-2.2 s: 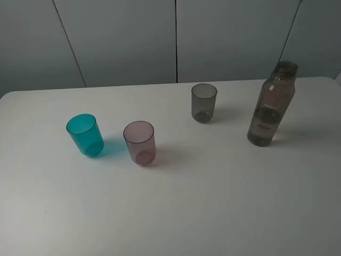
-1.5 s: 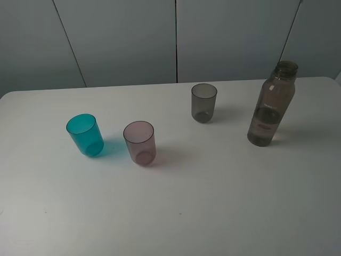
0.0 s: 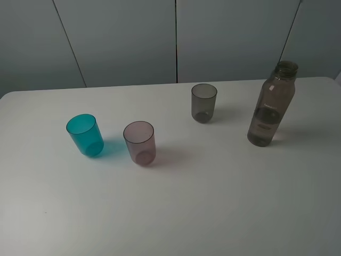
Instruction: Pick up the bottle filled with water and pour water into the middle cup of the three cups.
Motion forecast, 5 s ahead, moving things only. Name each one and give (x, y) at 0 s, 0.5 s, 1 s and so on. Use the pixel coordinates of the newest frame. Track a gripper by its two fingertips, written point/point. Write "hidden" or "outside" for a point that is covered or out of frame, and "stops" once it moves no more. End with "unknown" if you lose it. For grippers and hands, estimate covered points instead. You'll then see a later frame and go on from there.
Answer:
black robot gripper: outside (334, 106)/(336, 96) (303, 116)/(305, 107) (275, 125)/(283, 118) (265, 129)/(284, 123) (255, 132)/(286, 128) (253, 119)/(285, 115) (251, 111)/(284, 107) (248, 110)/(283, 107) (248, 104)/(284, 101) (248, 102)/(282, 100)

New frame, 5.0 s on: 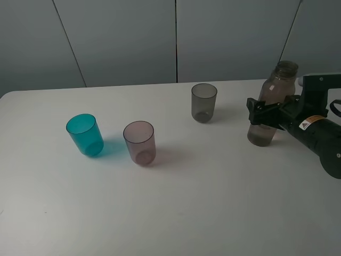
smoky brown translucent bottle: (272, 104) (274, 102) (275, 89) (261, 51) (211, 38) (172, 46) (147, 57) (144, 67) (148, 69) (149, 73) (148, 80)
black robot gripper: (248, 102)/(283, 100) (251, 101)/(281, 99) (252, 90)/(278, 87) (236, 55)/(261, 50) (189, 46)/(210, 40) (153, 56)/(175, 44) (131, 70)/(151, 52) (132, 81)/(147, 58) (139, 84)/(148, 56) (143, 89)/(145, 59) (147, 96)/(140, 65)

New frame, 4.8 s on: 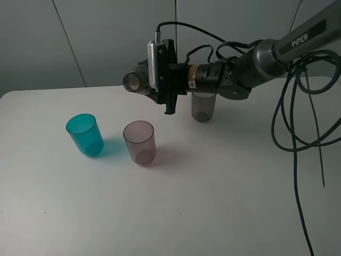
smoky brown translucent bottle: (149, 77) (148, 83) (148, 83) (147, 84) (146, 83) (146, 83) (146, 82) (147, 81) (147, 80) (146, 80) (143, 82)
black robot gripper: (144, 94)/(142, 63) (150, 99)/(138, 68) (152, 98)/(137, 69) (153, 96)/(133, 71) (153, 93)/(131, 72) (154, 92)/(130, 72) (154, 89)/(130, 71) (155, 87)/(131, 71) (155, 85)/(131, 70) (154, 84)/(129, 71) (151, 83)/(126, 75)

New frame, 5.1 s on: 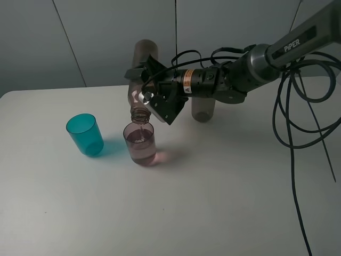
smoky brown translucent bottle: (142, 82) (142, 83) (141, 84) (141, 84) (139, 83) (139, 84) (139, 76) (140, 33) (146, 24) (136, 41) (135, 60)
black robot gripper: (151, 83)/(125, 76) (151, 83)/(124, 77) (150, 83)/(124, 79) (150, 82)/(123, 79) (148, 80)/(121, 79) (148, 82)/(121, 79) (144, 81)/(126, 69) (126, 46)/(144, 35) (126, 30)/(149, 26) (117, 46)/(141, 41) (117, 65)/(140, 58)

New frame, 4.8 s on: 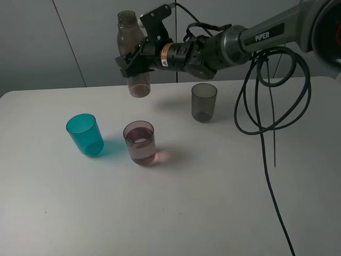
smoky brown translucent bottle: (134, 55) (136, 67) (138, 76) (140, 79) stops
black robot gripper: (116, 61)/(139, 54) (119, 72)/(142, 65) (122, 82)/(144, 75) (122, 85)/(146, 77) (121, 86)/(150, 74) (129, 81)/(156, 70) (138, 78)/(157, 67) (150, 76)/(157, 67) (205, 88)/(206, 78) (272, 138)/(268, 127) (323, 198)/(316, 184)

